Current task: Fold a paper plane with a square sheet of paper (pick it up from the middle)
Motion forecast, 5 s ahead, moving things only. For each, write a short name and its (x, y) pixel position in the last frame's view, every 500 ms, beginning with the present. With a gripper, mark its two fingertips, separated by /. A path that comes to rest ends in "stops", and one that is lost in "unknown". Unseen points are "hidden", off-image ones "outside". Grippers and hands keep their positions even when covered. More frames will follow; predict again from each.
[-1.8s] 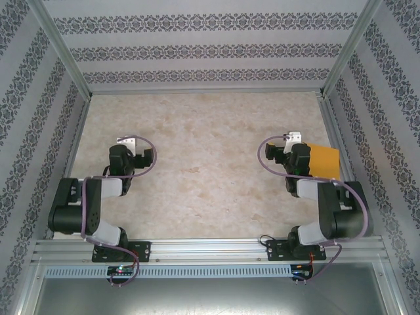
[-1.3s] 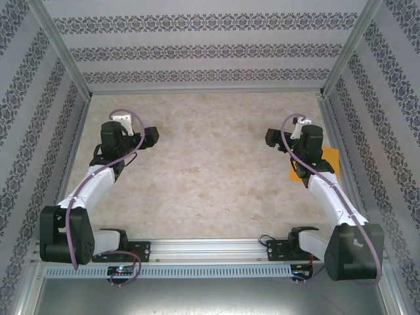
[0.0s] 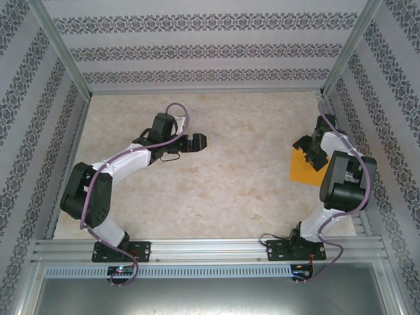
orange square paper sheet: (315, 165) (310, 163) (306, 161) (301, 159) (297, 159) (294, 159) (282, 159) (254, 162) (226, 166) (217, 167) (217, 167)
robot's left gripper: (189, 143)/(206, 142) (188, 145)/(206, 145) (187, 147)/(205, 148) (183, 150)/(201, 151) (180, 150)/(199, 152) (180, 151)/(199, 153) (178, 154)/(197, 156) (171, 158)/(190, 160) (156, 167)/(177, 167) stops
robot's right gripper: (299, 150)/(312, 165) (298, 154)/(308, 169) (289, 152)/(300, 166) (266, 154)/(279, 166) (278, 148)/(288, 162) (280, 154)/(290, 167) (266, 156)/(277, 168) (240, 161)/(252, 172) (206, 164)/(218, 176) (199, 150)/(216, 159) (211, 160)/(230, 157)

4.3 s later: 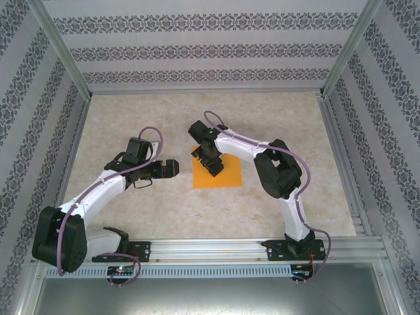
robot's left gripper: (156, 169)/(177, 168) (158, 170)/(178, 169) (158, 171)/(178, 170) (159, 172)/(179, 170) (159, 173)/(179, 171) (160, 174)/(179, 172) stops
robot's right gripper: (201, 159)/(212, 172) (207, 156)/(226, 154) (210, 160)/(227, 160) (208, 161)/(225, 161) (208, 163)/(224, 162) (210, 162)/(222, 162) (210, 160)/(225, 160) (210, 165)/(226, 165) (211, 166)/(226, 167) (211, 165)/(224, 166) (215, 163)/(220, 164)

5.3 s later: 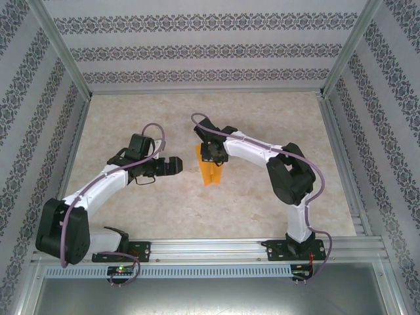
orange square paper sheet: (211, 162) (196, 152) (203, 158) (209, 164) (213, 169) stops
robot's left gripper: (162, 168)/(181, 167) (166, 157)/(182, 154) (191, 164)/(201, 161) (207, 167)/(210, 166) (209, 171)/(211, 170) (210, 170)/(212, 169) (211, 168)/(214, 167) (209, 166)/(214, 165) (201, 163)/(209, 162) (197, 164)/(205, 163) (196, 163)/(204, 162)
robot's right gripper: (210, 158)/(213, 158) (200, 151)/(202, 152) (213, 165)/(216, 167) (217, 166)/(220, 168) (220, 171)/(226, 174) (219, 163)/(226, 165) (223, 165)/(231, 166) stops

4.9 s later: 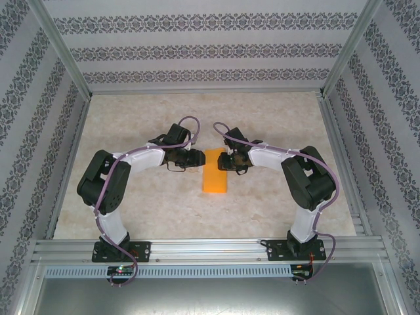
robot's left gripper: (196, 163)/(204, 162) (195, 164)/(203, 163) (195, 164)/(203, 163) (194, 164)/(202, 162) (194, 164)/(201, 162) (195, 164)/(202, 162) (199, 162)/(204, 160) (201, 162)/(205, 161) (201, 163)/(205, 161) (202, 162)/(206, 160) (204, 157)/(208, 156)

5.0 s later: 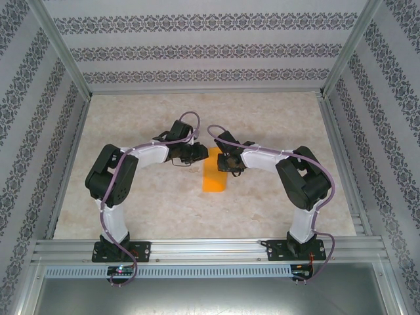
robot's right gripper: (224, 166)/(230, 167) (224, 166)/(230, 167) (223, 166)/(230, 167) (223, 166)/(230, 167) (221, 165)/(230, 167) (223, 166)/(232, 168) (219, 167)/(226, 170) (214, 172)/(221, 175) (211, 176)/(218, 178) stops

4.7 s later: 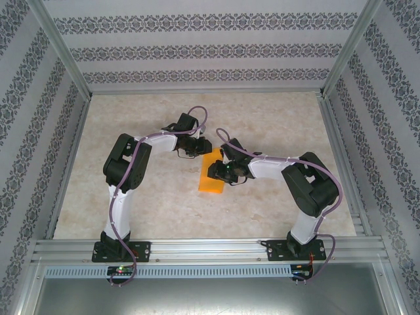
robot's left gripper: (207, 152)/(211, 151) (201, 147)/(209, 146) (197, 161)/(205, 159) (201, 162)/(207, 160) (205, 158)/(208, 158) (204, 159)/(205, 159) stops

